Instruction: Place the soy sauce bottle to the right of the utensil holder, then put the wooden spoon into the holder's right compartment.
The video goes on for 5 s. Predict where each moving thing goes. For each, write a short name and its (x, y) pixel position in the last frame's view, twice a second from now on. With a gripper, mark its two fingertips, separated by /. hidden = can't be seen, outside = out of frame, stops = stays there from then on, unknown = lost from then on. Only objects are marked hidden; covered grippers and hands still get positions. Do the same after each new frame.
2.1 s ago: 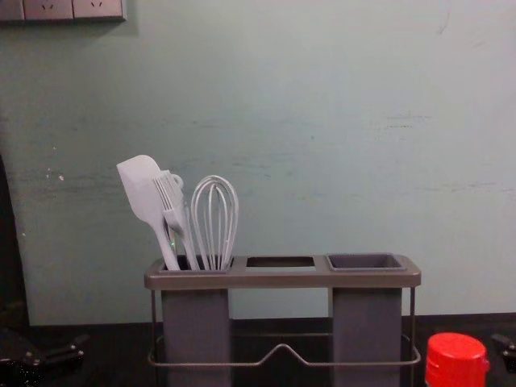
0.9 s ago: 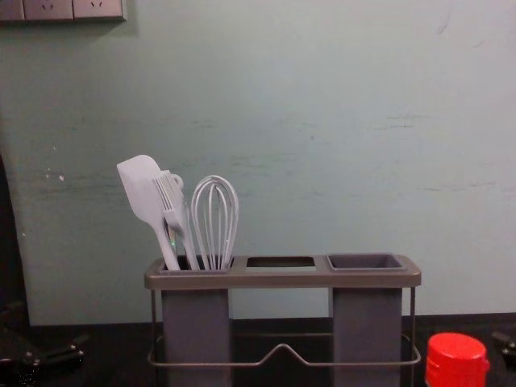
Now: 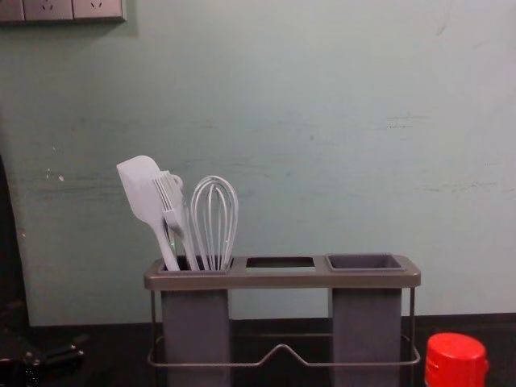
soy sauce bottle with red cap: (456, 363) (456, 363) (456, 363) (456, 363) (456, 363) (456, 363) (456, 363) (456, 363) (457, 362) (458, 360) (485, 350)
right gripper: outside outside outside outside outside (475, 385)/(465, 339) (437, 385)/(438, 329) (427, 385)/(428, 329) (424, 383)/(424, 333) (429, 376)/(426, 338) (467, 339)/(466, 306)

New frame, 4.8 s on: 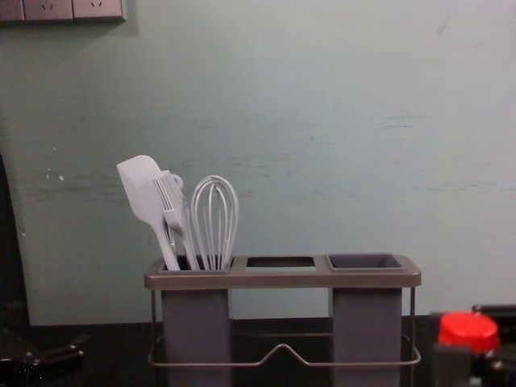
soy sauce bottle with red cap: (467, 355) (511, 343) (505, 332) (481, 326) (466, 324) (462, 326) (460, 327) stops
right gripper: (439, 363)/(435, 324) (507, 304)/(514, 278) (494, 272)/(514, 256) (462, 267)/(489, 252) (444, 264)/(475, 251) (440, 266)/(471, 253) (438, 267)/(469, 255) (436, 268)/(467, 254) (432, 271)/(464, 251) (431, 269)/(465, 244) (444, 243)/(479, 219)

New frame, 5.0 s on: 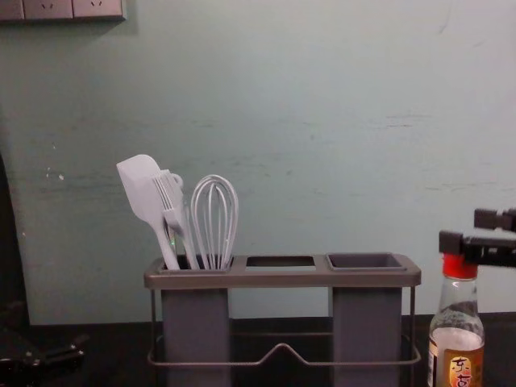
right gripper: (444, 243)/(479, 219) (391, 227)/(428, 198) (337, 211)/(377, 178) (237, 317)/(293, 266) (198, 381)/(255, 357) outside outside outside outside outside outside

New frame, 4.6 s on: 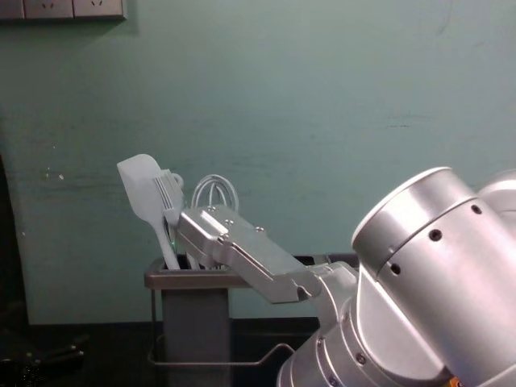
wooden spoon: hidden hidden hidden hidden hidden hidden (295, 310) (327, 249) (349, 192) (343, 143) (336, 134)
right gripper: outside outside outside outside outside outside (212, 246)/(272, 211) (248, 173)/(303, 144) (281, 116)/(327, 90) (287, 75)/(331, 52) (283, 71)/(328, 51)

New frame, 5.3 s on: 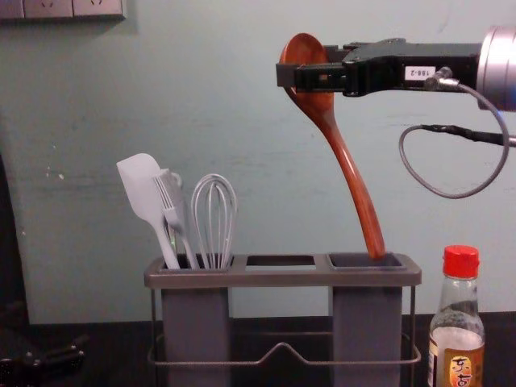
wooden spoon: (332, 135) (330, 166) (338, 191) (348, 223) (355, 252) (355, 264) (348, 267) (343, 267) stops
right gripper: (281, 75)/(326, 56) (277, 111)/(321, 89) (298, 136)/(342, 112) (320, 168)/(366, 139) (332, 201)/(378, 169) (331, 214)/(377, 183) (330, 215)/(372, 180) (330, 214)/(371, 180) (338, 184)/(385, 149) (412, 169)/(472, 141) (514, 239)/(514, 210)

